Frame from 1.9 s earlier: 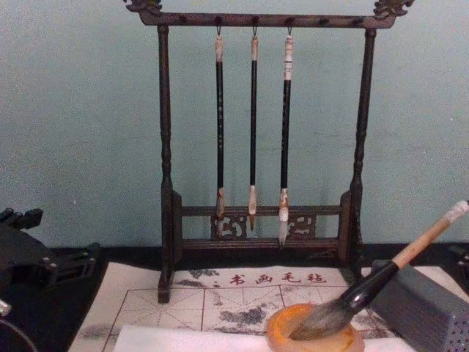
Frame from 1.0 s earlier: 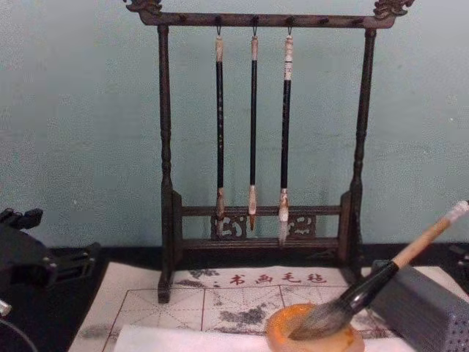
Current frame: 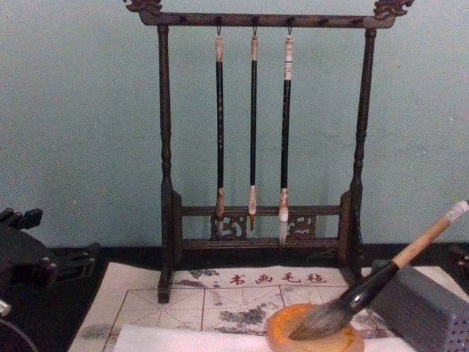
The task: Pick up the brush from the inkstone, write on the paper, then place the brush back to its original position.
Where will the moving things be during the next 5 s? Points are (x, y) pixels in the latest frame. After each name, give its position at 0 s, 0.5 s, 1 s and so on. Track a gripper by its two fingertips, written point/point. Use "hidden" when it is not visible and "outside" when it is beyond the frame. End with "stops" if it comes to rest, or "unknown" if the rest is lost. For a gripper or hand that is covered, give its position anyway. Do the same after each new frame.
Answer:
right gripper: (453, 253)/(468, 227) (453, 253)/(468, 227) (451, 250)/(468, 226) (443, 237)/(468, 220) (431, 223)/(468, 213) (416, 211)/(468, 208) (407, 207)/(468, 207) (404, 207)/(465, 207) (401, 207)/(462, 208) (396, 209)/(456, 210) (396, 212)/(449, 212)

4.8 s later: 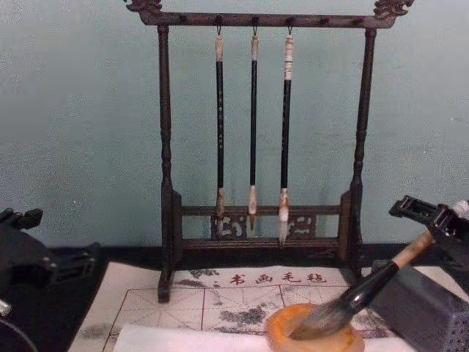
large calligraphy brush with wooden handle: (374, 282) (374, 281) (375, 279) (375, 278) (376, 271) (378, 253) (379, 232) (381, 211) (402, 224) (432, 247) (451, 268)
right gripper: (394, 210)/(453, 211) (399, 215)/(443, 214) (404, 220)/(433, 217) (409, 226)/(424, 219) (406, 213)/(422, 206) (401, 191)/(417, 185) (394, 166)/(410, 161) (387, 141)/(403, 137) (405, 150)/(422, 143) (432, 168)/(446, 156) (450, 191)/(462, 175)

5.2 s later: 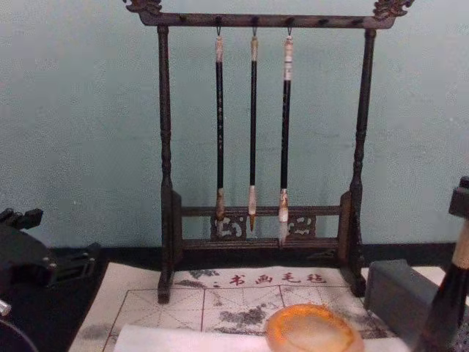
large calligraphy brush with wooden handle: (456, 276) (451, 282) (447, 285) (446, 288) (455, 291) (464, 293) (468, 295) (468, 286) (468, 251) (445, 225) (423, 207)
right gripper: (454, 202)/(466, 185) (447, 210)/(457, 193) (443, 214)/(453, 197) (441, 218)/(451, 200) (452, 220)/(458, 202) (463, 222)/(465, 204) (468, 223)/(468, 205) (468, 214)/(468, 198) (468, 177)/(468, 164) (454, 152)/(462, 144) (438, 136)/(454, 132)

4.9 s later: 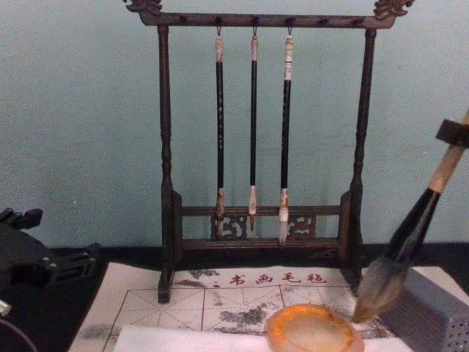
large calligraphy brush with wooden handle: (427, 204) (407, 220) (387, 236) (377, 247) (374, 255) (370, 263) (369, 268) (368, 271) (368, 272) (369, 274) (371, 281)
right gripper: (441, 131)/(457, 128) (426, 153)/(443, 149) (412, 175)/(429, 170) (405, 189)/(422, 183) (404, 198)/(421, 191) (402, 206)/(419, 199) (400, 212)/(417, 204) (399, 215)/(416, 207) (399, 217)/(416, 209) (395, 213)/(425, 209) (388, 203)/(444, 210)

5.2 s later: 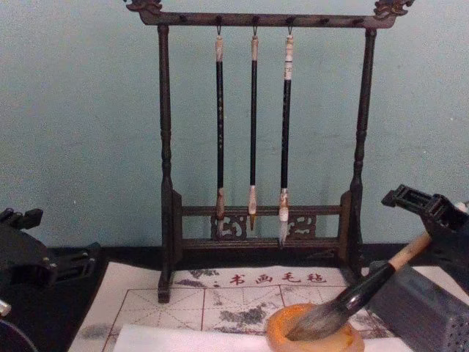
right gripper: (385, 199)/(450, 210) (385, 199)/(450, 210) (396, 207)/(460, 211) (410, 214)/(468, 213) (434, 219)/(468, 213) (424, 243)/(468, 228) (415, 267)/(468, 243) (413, 271)/(468, 245) stops

